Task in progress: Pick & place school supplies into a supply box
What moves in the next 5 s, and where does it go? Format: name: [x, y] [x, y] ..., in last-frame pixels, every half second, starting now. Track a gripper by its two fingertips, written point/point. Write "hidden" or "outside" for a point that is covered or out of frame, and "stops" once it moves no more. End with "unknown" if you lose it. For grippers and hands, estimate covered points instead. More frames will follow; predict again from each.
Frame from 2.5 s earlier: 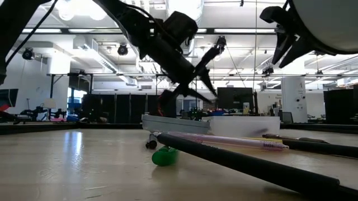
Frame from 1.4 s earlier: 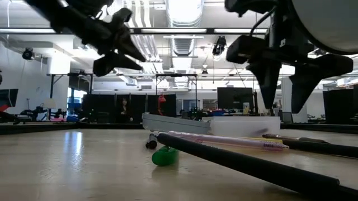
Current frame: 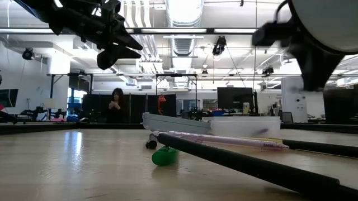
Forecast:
translucent supply box with gray lid: [213, 126] [213, 126] [213, 126] [212, 126] [211, 126] [202, 126] [193, 126] [185, 126] [182, 126] stops
dark brown pen: [309, 91] [272, 103] [235, 114] hidden hidden hidden hidden hidden hidden hidden hidden
robot's left gripper: [141, 56]/[142, 50] [140, 58]/[142, 51] [139, 60]/[141, 53] [134, 68]/[137, 61] [113, 90]/[117, 85] [114, 89]/[118, 84] [114, 89]/[118, 84] [112, 84]/[115, 78] [113, 75]/[106, 72] [150, 96]/[139, 99] [168, 116]/[151, 122]
robot's right gripper: [310, 94]/[311, 94] [241, 87]/[241, 87] [231, 117]/[233, 118] [218, 117]/[224, 119] [204, 104]/[214, 109] [192, 114]/[204, 120] [172, 115]/[183, 120] [178, 108]/[188, 112] [185, 64]/[192, 67] [228, 38]/[236, 40] [255, 34]/[264, 36]

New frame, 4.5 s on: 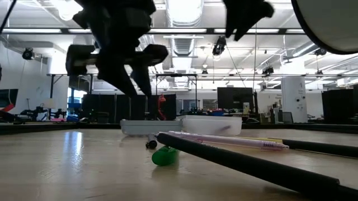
gray marker with black cap: [152, 142] [152, 142] [152, 142] [149, 141] [177, 91] [199, 98] [204, 111] hidden hidden hidden hidden
robot's left gripper: [150, 96]/[139, 99] [168, 116]/[151, 122] [160, 141]/[140, 147] [138, 147]/[136, 147] [160, 98]/[160, 98] [195, 103]/[195, 103] [199, 108]/[196, 110] [197, 92]/[192, 95] [155, 75]/[155, 74] [124, 71]/[124, 69] [128, 59]/[127, 57]
robot's right gripper: [228, 38]/[236, 40] [255, 34]/[264, 36] [263, 44]/[274, 45] [265, 48]/[276, 48] [257, 41]/[271, 43] [258, 31]/[271, 34] [261, 31]/[274, 34] [267, 33]/[279, 37] [251, 56]/[268, 69] [262, 97]/[280, 104] [290, 138]/[307, 139]

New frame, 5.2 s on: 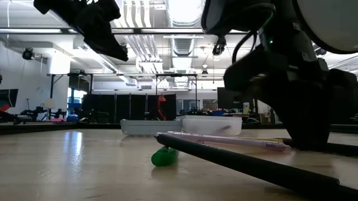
black pen: [323, 148] [302, 139] [243, 101] hidden hidden hidden hidden hidden hidden hidden hidden
robot's left gripper: [128, 59]/[127, 57] [127, 61]/[126, 58] [122, 67]/[121, 65] [114, 75]/[115, 72] [119, 79]/[123, 73] [122, 73]/[124, 66] [136, 103]/[143, 96] [157, 114]/[162, 113] [168, 103]/[174, 99] [162, 115]/[176, 108] [168, 136]/[187, 129]
robot's right gripper: [305, 153]/[319, 152] [298, 153]/[300, 152] [231, 78]/[232, 79] [211, 99]/[212, 99] [204, 102]/[213, 105] [216, 90]/[224, 93] [221, 94]/[230, 97] [247, 78]/[260, 82] [289, 63]/[308, 67] [297, 64]/[308, 65] [292, 63]/[296, 62]

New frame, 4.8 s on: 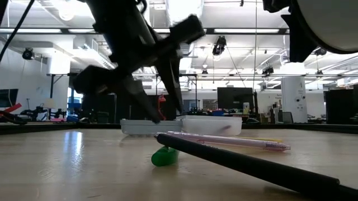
green pen: [166, 155] [166, 155] [166, 154] [149, 150] [130, 146] [177, 94] [195, 88] [196, 110] [196, 126] stops
robot's left gripper: [160, 121]/[180, 111] [152, 139]/[170, 137] [165, 136]/[183, 131] [172, 149]/[192, 144] [152, 154]/[153, 155] [195, 85]/[195, 85] [210, 82]/[211, 82] [202, 98]/[203, 96] [197, 92]/[201, 88] [160, 60]/[164, 54] [120, 72]/[124, 65]
robot's right gripper: [293, 63]/[299, 63] [290, 63]/[294, 62] [285, 64]/[290, 63] [285, 66]/[290, 64] [287, 69]/[293, 67] [287, 63]/[295, 63] [296, 48]/[304, 51] [274, 65]/[281, 72] [261, 80]/[271, 86] [244, 98]/[252, 104] [232, 140]/[244, 140]

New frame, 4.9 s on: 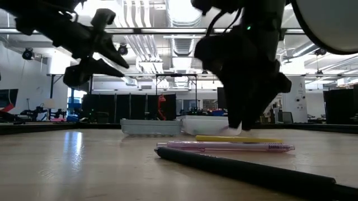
yellow pencil: [239, 140] [237, 135] [222, 104] hidden hidden hidden hidden hidden hidden hidden hidden
matte black pen: [255, 173] [255, 173] [255, 173] [255, 173] [255, 173] [255, 173] [255, 173] [253, 172] [250, 171] [251, 172] [236, 157]
robot's left gripper: [126, 74]/[129, 67] [118, 61]/[120, 54] [118, 65]/[120, 58] [119, 69]/[122, 62] [133, 50]/[134, 41] [146, 47]/[136, 41] [194, 106]/[175, 105] [182, 146]/[167, 149] [205, 124]/[197, 126] [212, 142]/[195, 150] [157, 180]/[155, 180]
robot's right gripper: [232, 128]/[243, 130] [238, 154]/[242, 153] [211, 95]/[211, 95] [197, 94]/[198, 95] [190, 90]/[200, 94] [227, 66]/[232, 69] [242, 63]/[248, 65] [243, 64]/[249, 65] [244, 68]/[249, 69] [246, 72]/[252, 72] [245, 72]/[252, 72]

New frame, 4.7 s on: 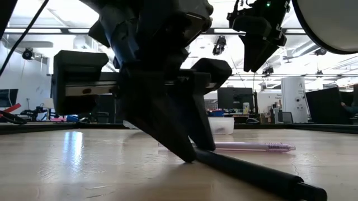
matte black pen: [251, 172] [223, 144] [194, 117] [177, 97] [203, 108] hidden hidden hidden hidden hidden hidden
pink pen: [227, 146] [227, 146] [227, 146] [227, 146] [227, 146] [227, 146] [227, 146] [225, 147] [223, 148] [225, 147] [197, 130]
robot's left gripper: [204, 159]/[188, 166] [122, 162]/[119, 163] [140, 76]/[139, 76] [171, 95]/[171, 95] [201, 102]/[200, 103] [194, 114]/[191, 116] [179, 76]/[174, 79] [137, 51]/[133, 50] [120, 66]/[114, 65] [119, 60]/[113, 59] [117, 63]/[110, 61]
robot's right gripper: [246, 72]/[252, 72] [248, 72]/[255, 74] [252, 73]/[258, 78] [250, 59]/[261, 66] [253, 63]/[264, 68] [258, 66]/[267, 71] [240, 53]/[246, 64] [228, 105]/[228, 113] [208, 150]/[211, 148] [210, 169]/[214, 164] [187, 136]/[188, 137]

